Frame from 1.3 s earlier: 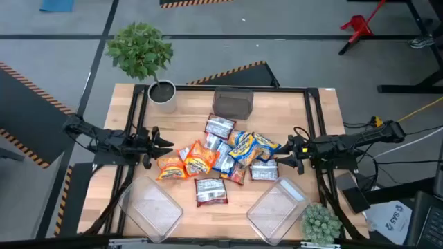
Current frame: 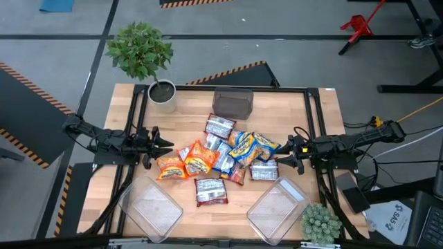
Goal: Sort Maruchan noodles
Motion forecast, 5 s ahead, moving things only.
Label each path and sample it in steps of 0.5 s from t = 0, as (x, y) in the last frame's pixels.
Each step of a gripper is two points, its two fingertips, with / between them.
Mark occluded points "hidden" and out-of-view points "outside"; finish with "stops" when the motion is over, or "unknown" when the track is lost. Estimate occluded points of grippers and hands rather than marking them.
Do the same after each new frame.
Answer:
robot's left gripper: (174, 145)/(173, 150) (174, 145)/(173, 150) (172, 135)/(171, 138) (169, 125)/(168, 128) (165, 122)/(163, 124) (193, 139)/(194, 148) (204, 153)/(204, 163) (204, 163)/(201, 172) (204, 160)/(202, 169) (204, 162)/(203, 165) (203, 162)/(203, 163)
robot's right gripper: (275, 160)/(274, 154) (275, 160)/(274, 153) (275, 152)/(273, 148) (276, 143)/(275, 140) (277, 136)/(277, 133) (277, 135)/(277, 131) (276, 136)/(277, 132) stops

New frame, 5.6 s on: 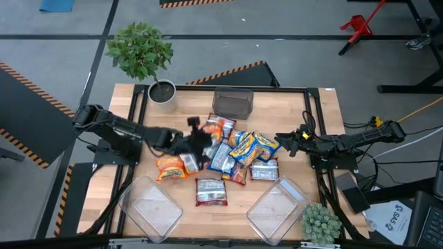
orange noodle packet: (211, 135) (223, 102) (232, 102) stops
small black camera: (224, 243) (224, 243) (224, 242) (223, 239) (222, 237) (220, 240) (216, 238) (222, 242) stops
robot's left gripper: (213, 132)/(213, 134) (222, 101)/(222, 102) (237, 100)/(237, 101) (236, 100)/(236, 101) (236, 100)/(236, 102) (236, 97)/(236, 101) (231, 110)/(231, 111) (237, 98)/(238, 100) (244, 126)/(243, 134) (243, 137)/(244, 148) (244, 149)/(245, 159)

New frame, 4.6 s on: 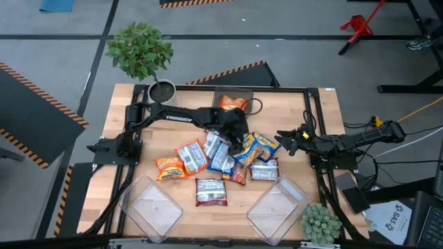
blue and yellow noodle packet: (246, 150) (247, 151) (247, 152) (249, 155) (261, 170) (271, 183) (276, 193) (280, 203) (281, 210) (276, 211) (274, 209)
robot's left gripper: (244, 139)/(245, 150) (244, 149)/(245, 159) (244, 153)/(245, 154) (247, 150)/(247, 150) (257, 165)/(257, 166) (266, 179)/(266, 179) (275, 195)/(275, 195) (275, 201)/(275, 201) (277, 206)/(277, 206) (277, 206)/(277, 210) (283, 192)/(283, 198)

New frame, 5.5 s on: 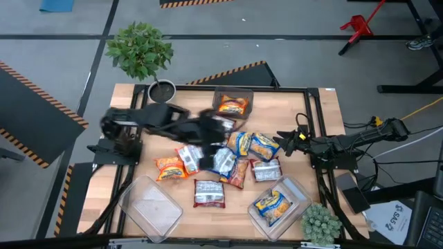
dark red noodle packet with white label: (209, 194) (209, 194) (209, 194) (209, 194) (209, 194) (210, 196) (210, 197) (210, 199) (210, 199) (216, 187) (214, 184)
robot's left gripper: (221, 143)/(221, 150) (207, 189)/(207, 195) (206, 210)/(205, 217) (208, 194)/(208, 206) (206, 176)/(206, 188) (207, 180)/(206, 191) (205, 185)/(204, 193) (204, 188)/(204, 190) (206, 189)/(206, 189) (210, 181)/(210, 181) (211, 179)/(211, 179)

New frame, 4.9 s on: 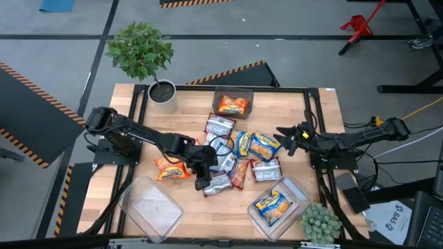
dark red noodle packet with white label: (215, 183) (208, 187) (166, 203) (149, 206) (140, 203) (142, 206) (142, 208) (143, 210) (142, 210) (144, 210) (150, 206)
robot's left gripper: (211, 180)/(211, 180) (201, 182)/(201, 182) (160, 198)/(160, 198) (144, 202)/(144, 202) (136, 200)/(136, 200) (140, 202)/(140, 202) (143, 205)/(143, 205) (139, 205)/(139, 205) (140, 202)/(140, 203) (142, 200)/(137, 205) (145, 195)/(141, 201)

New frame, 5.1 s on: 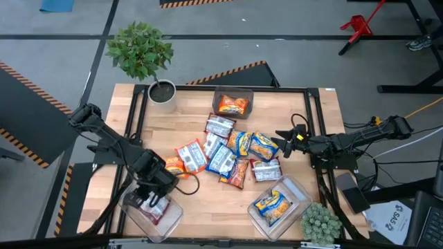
blue noodle packet with white label: (222, 160) (222, 160) (222, 160) (222, 160) (222, 161) (223, 159) (219, 156) (217, 158) (229, 161) (246, 163) (263, 167)
robot's left gripper: (148, 194)/(144, 200) (204, 157)/(202, 164) (221, 164)/(218, 171) (222, 165)/(219, 175) (223, 161)/(220, 172) (222, 163)/(219, 174) (219, 161)/(218, 167) (218, 168)/(218, 168) (229, 167)/(229, 167) (249, 169)/(249, 169) (260, 174)/(260, 174)

